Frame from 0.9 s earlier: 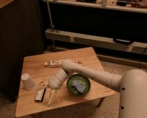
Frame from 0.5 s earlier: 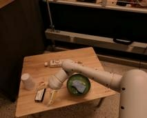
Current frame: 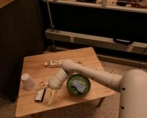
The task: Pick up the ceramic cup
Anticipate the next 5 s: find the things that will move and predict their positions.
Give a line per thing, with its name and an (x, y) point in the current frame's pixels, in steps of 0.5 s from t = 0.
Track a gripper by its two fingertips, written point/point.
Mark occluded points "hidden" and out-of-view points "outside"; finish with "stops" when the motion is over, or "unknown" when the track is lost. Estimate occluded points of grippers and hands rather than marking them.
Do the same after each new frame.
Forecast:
robot's right gripper: (47, 105)/(37, 91) (47, 105)/(37, 91) (47, 105)/(37, 90) (48, 89)/(40, 76) (47, 74)/(41, 62) (41, 76)/(38, 62) (36, 81)/(35, 67) (35, 81)/(33, 67) (28, 83)/(26, 70) (24, 82)/(22, 76) (26, 77)/(26, 76)

